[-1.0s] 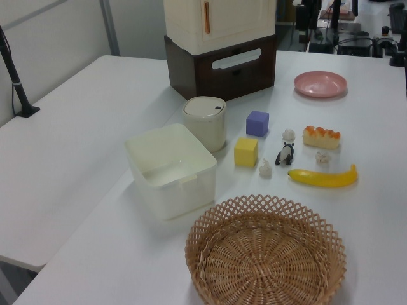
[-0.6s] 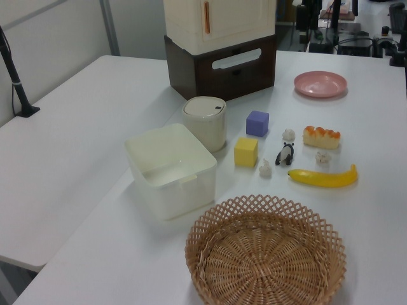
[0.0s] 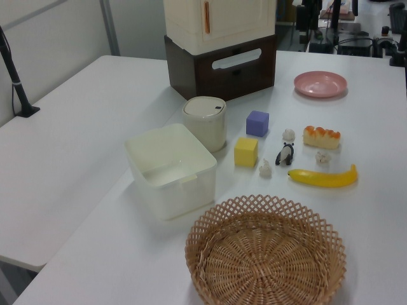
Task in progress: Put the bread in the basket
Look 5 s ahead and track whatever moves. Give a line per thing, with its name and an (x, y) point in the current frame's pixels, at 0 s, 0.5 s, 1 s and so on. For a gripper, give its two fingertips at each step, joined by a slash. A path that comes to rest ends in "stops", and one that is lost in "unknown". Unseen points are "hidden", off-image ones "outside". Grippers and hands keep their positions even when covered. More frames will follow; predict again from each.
gripper: (314, 30)/(304, 43) (314, 30)/(305, 44) (314, 30)/(305, 44) (314, 32)/(305, 46) (313, 36)/(304, 50) (313, 36)/(304, 50) (316, 49)/(308, 64) (313, 88)/(306, 103) (318, 115)/(312, 131) (322, 127)/(317, 142) (322, 131)/(319, 141)

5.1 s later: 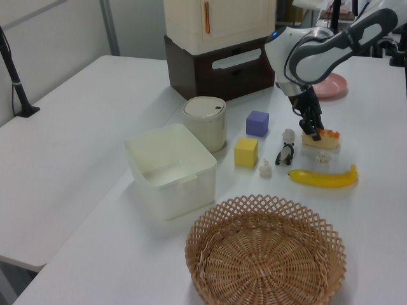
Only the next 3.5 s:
toy bread loaf: (321, 139) (307, 121) (288, 141) (275, 190) (270, 236) (266, 240) stops
gripper: (321, 130)/(318, 139) (307, 105)/(305, 115) (285, 125)/(282, 136) (280, 171)/(277, 185) (279, 158)/(272, 185) (267, 106)/(257, 126) (291, 53)/(282, 70) (309, 32)/(301, 44)

